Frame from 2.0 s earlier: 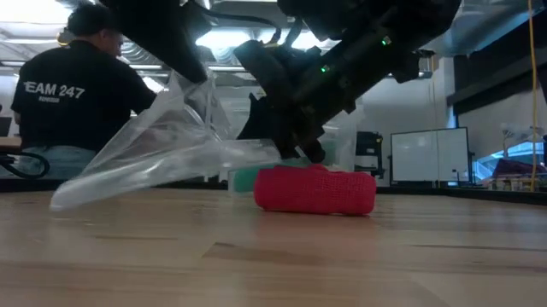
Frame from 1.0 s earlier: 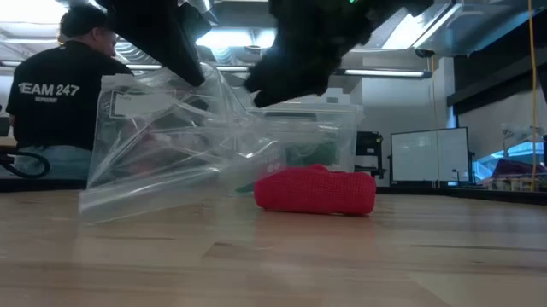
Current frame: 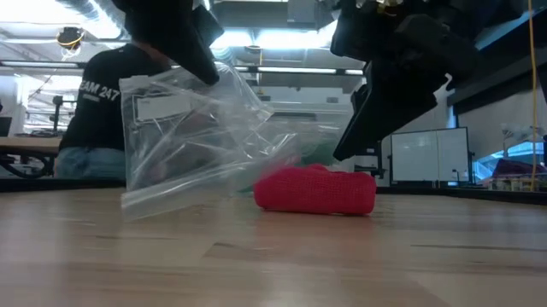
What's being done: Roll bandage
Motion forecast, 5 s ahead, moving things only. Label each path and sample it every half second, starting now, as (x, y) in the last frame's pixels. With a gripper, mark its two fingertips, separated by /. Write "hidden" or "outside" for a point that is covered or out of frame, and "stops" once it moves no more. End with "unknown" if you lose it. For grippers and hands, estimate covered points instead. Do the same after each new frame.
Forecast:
red bandage roll: (315, 190) (315, 190) (315, 190) (316, 191) (316, 190) (315, 162) (321, 162) (328, 170) (312, 180) (291, 192) (323, 196)
clear zip bag: (203, 140) (197, 159) (191, 179) (186, 194) (186, 194) (186, 194) (169, 191) (148, 187) (142, 187) (141, 188) (118, 181)
robot's left gripper: (213, 81)/(213, 80) (211, 82)/(198, 75) (157, 102)/(139, 96) (121, 126)/(102, 125) (129, 139)/(112, 137) (132, 151)/(120, 146) (93, 197)/(75, 197) (149, 192)/(150, 198) (132, 133)/(121, 126) (78, 202)/(64, 212) (121, 131)/(117, 134)
robot's right gripper: (342, 156)/(338, 159) (328, 155)/(326, 158) (305, 162)/(305, 169) (331, 193)/(328, 193) (326, 205)/(326, 202) (333, 173)/(332, 170) (281, 181)/(285, 179) (334, 194)/(330, 201) (320, 152)/(317, 148) (305, 211)/(304, 209) (338, 217)/(328, 216)

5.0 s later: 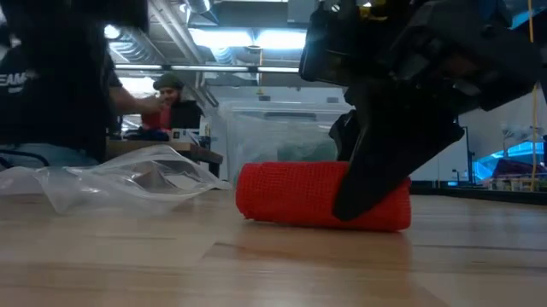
red bandage roll: (323, 196) (323, 196) (323, 196) (322, 196) (288, 158) (254, 119) (245, 96) (257, 118) (254, 123) (238, 110) (239, 91)
clear zip bag: (118, 181) (119, 182) (119, 183) (120, 184) (142, 154) (164, 124) (186, 128) (204, 83) (202, 63) (187, 73) (201, 61)
robot's left gripper: (121, 131)/(117, 134) (191, 116)/(179, 112) (181, 154)/(175, 164) (172, 165)/(165, 173) (190, 171)/(190, 172) (216, 109)/(216, 109) (235, 97)/(235, 97) (238, 61)/(238, 61) (222, 64)/(222, 64) (218, 90)/(218, 90) (235, 107)/(235, 107)
robot's right gripper: (338, 217)/(328, 216) (338, 224)/(328, 217) (340, 230)/(330, 222) (337, 229)/(327, 221) (313, 213)/(306, 207) (254, 142)/(256, 144) (245, 125)/(249, 127) (258, 147)/(263, 147) (245, 137)/(254, 151) (228, 122)/(245, 138) (225, 116)/(242, 130)

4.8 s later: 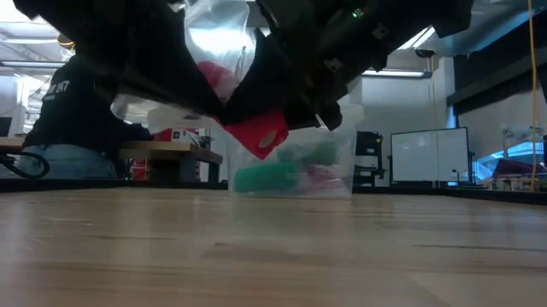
red bandage roll: (237, 109) (244, 63) (263, 76) (290, 115) (287, 104) (293, 62) (298, 48) (293, 31) (291, 24) (292, 27) (292, 30)
clear zip bag: (195, 72) (209, 44) (234, 68) (265, 106) (272, 88) (275, 54) (273, 41) (268, 27) (267, 24) stops
robot's left gripper: (222, 114)/(222, 113) (245, 70)/(245, 70) (278, 71)/(278, 71) (315, 124)/(315, 124) (323, 82)/(323, 82) (320, 37)/(320, 37) (317, 10)/(317, 10) outside outside stops
robot's right gripper: (225, 116)/(244, 131) (238, 76)/(250, 90) (256, 79)/(264, 92) (285, 138)/(292, 148) (264, 100)/(276, 124) (283, 43)/(293, 75) (280, 12)/(288, 56) (292, 16)/(297, 52) outside/(307, 27) (362, 38)/(358, 59) (331, 19)/(330, 40)

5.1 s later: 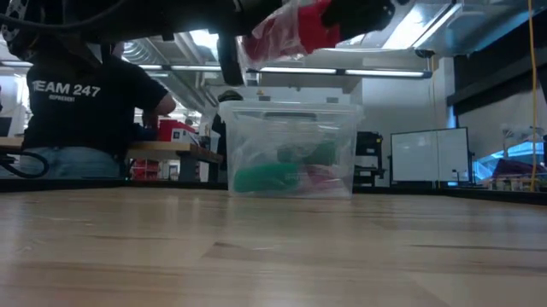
red bandage roll: (292, 31) (289, 12) (296, 9) (310, 31) (329, 67) (344, 109) (343, 164) (342, 190) (322, 187) (295, 186) (297, 189)
clear zip bag: (272, 23) (269, 9) (274, 6) (295, 28) (325, 63) (328, 113) (324, 146) (323, 163) (312, 167) (293, 173) (296, 174)
robot's left gripper: outside outside outside outside (381, 83)/(381, 82) (348, 192)/(362, 169) (324, 179)/(332, 150) (322, 187)/(333, 163) (312, 139)/(320, 115) (297, 129)/(303, 110) (256, 163)/(253, 166)
robot's right gripper: (323, 26)/(325, 45) (276, 15)/(290, 34) outside/(302, 22) (318, 54)/(326, 74) (343, 104)/(347, 119) (357, 129)/(362, 141) (350, 124)/(357, 137) (357, 131)/(362, 141) (379, 125)/(379, 134) (396, 89)/(385, 107) (389, 141)/(368, 154)

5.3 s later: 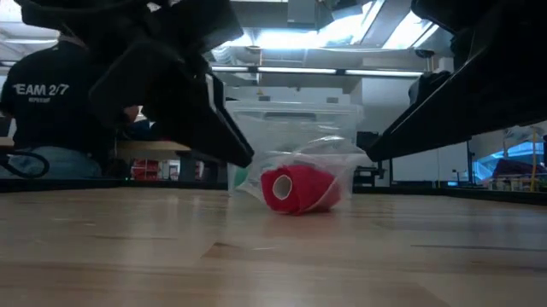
red bandage roll: (300, 188) (305, 188) (303, 178) (282, 179) (281, 178) (281, 178) (270, 166) (239, 135) (242, 109) (245, 100) (250, 129)
clear zip bag: (299, 174) (301, 173) (301, 170) (261, 164) (261, 163) (261, 163) (254, 154) (235, 128) (236, 105) (240, 97) (245, 122)
robot's left gripper: (252, 158)/(249, 165) (260, 172)/(254, 180) (266, 172)/(266, 173) (286, 140)/(286, 140) (294, 129)/(294, 128) (294, 128)/(294, 128) (301, 119)/(301, 119) (312, 100)/(312, 100) (323, 73)/(323, 72) (325, 56)/(325, 56) (306, 96)/(306, 96)
robot's right gripper: (390, 146)/(370, 158) (388, 146)/(369, 157) (378, 146)/(364, 155) (349, 153)/(344, 150) (334, 186)/(326, 181) (351, 195)/(345, 186) (301, 167)/(301, 167) (268, 142)/(268, 142) (252, 103)/(252, 103) (251, 97)/(252, 98) (257, 132)/(267, 144)

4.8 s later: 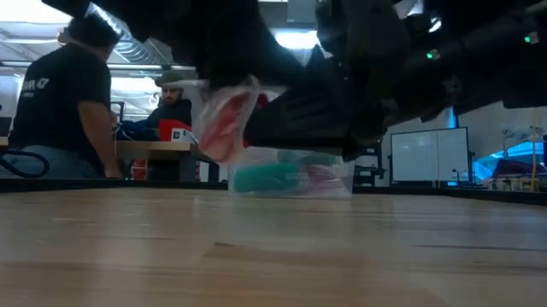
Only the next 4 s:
red bandage roll: (237, 125) (269, 134) (329, 114) (358, 35) (365, 14) (368, 11) (377, 7) (442, 20) (469, 17)
clear zip bag: (234, 120) (261, 124) (310, 101) (341, 36) (349, 21) (352, 21) (358, 19) (417, 38) (432, 36)
robot's left gripper: (309, 89)/(309, 89) (313, 84)/(313, 84) (336, 30)/(336, 30) outside outside outside outside outside (312, 34)/outside
robot's right gripper: (244, 126)/(249, 133) (303, 92)/(304, 113) (505, 23)/(455, 74) outside/(467, 14) (452, 30)/(426, 43) (433, 25)/(412, 37) (423, 25)/(422, 26) (471, 23)/(470, 23) (473, 23)/(472, 23)

